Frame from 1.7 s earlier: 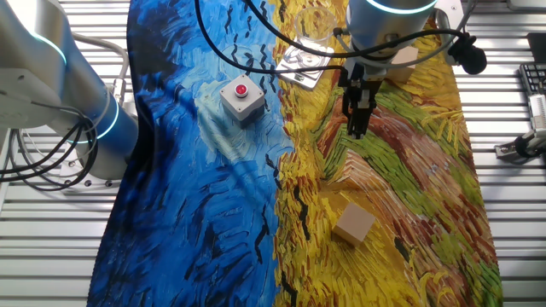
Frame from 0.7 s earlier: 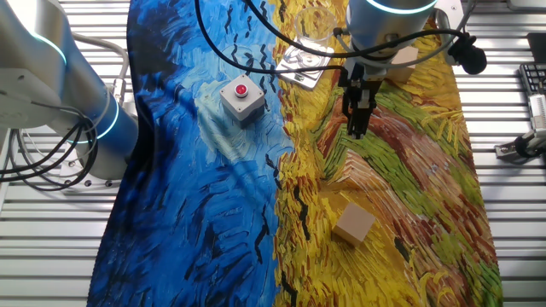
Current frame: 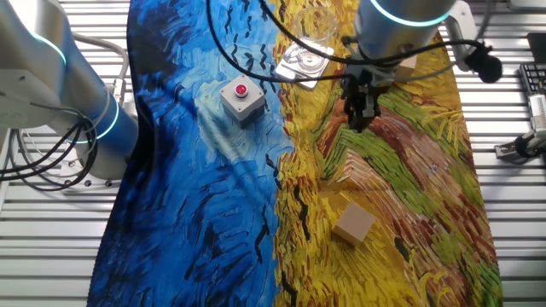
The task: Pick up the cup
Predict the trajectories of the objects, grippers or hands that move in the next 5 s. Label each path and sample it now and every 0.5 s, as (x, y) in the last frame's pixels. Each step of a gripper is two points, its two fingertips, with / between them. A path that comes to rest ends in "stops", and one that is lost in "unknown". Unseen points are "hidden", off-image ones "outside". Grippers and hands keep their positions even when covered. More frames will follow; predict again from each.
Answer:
gripper: (347, 95)/(353, 126) (347, 107)/(349, 116) (348, 110)/(348, 110) (347, 104)/(347, 104) (347, 88)/(347, 88) (342, 75)/(342, 75) stops

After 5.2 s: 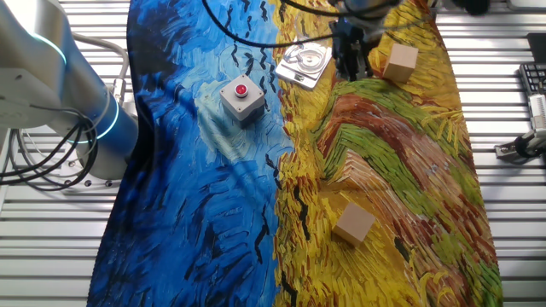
gripper: (342, 74)/(342, 74) (341, 74)/(341, 74) (342, 74)/(342, 74) (339, 74)/(339, 74) (330, 70)/(330, 70) (329, 48)/(329, 48) (330, 26)/(330, 26) (328, 13)/(328, 13) (319, 7)/(319, 7) (319, 5)/(319, 5) (318, 1)/(318, 8)

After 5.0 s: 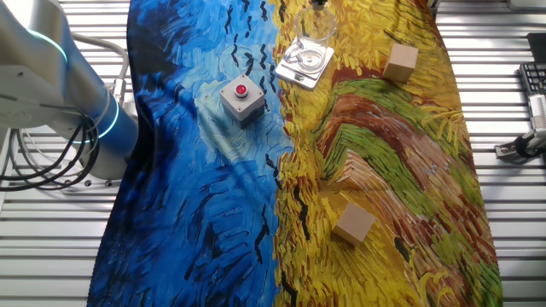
gripper: (318, 1)/(318, 8) outside/(318, 8) outside/(320, 14) outside/(320, 19) outside/(319, 23) outside/(319, 26) outside/(318, 29) outside/(318, 32) outside/(317, 33) stops

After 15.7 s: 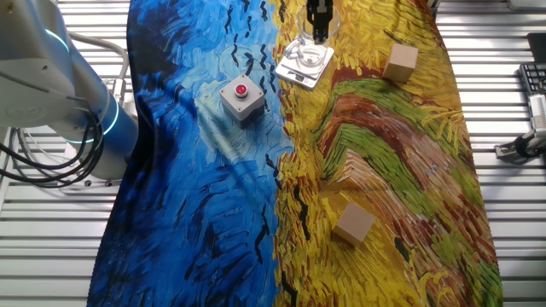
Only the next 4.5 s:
clear plastic cup with handle: (313, 38) (313, 36) (312, 35) (312, 31) (312, 27) (312, 22) (313, 18) (313, 14) stops
gripper: (316, 11)/(319, 43) (316, 10)/(319, 42) (315, 7)/(318, 39) (316, 3)/(318, 35) outside/(317, 32) outside/(317, 26) outside/(318, 21) outside/(318, 16) stops

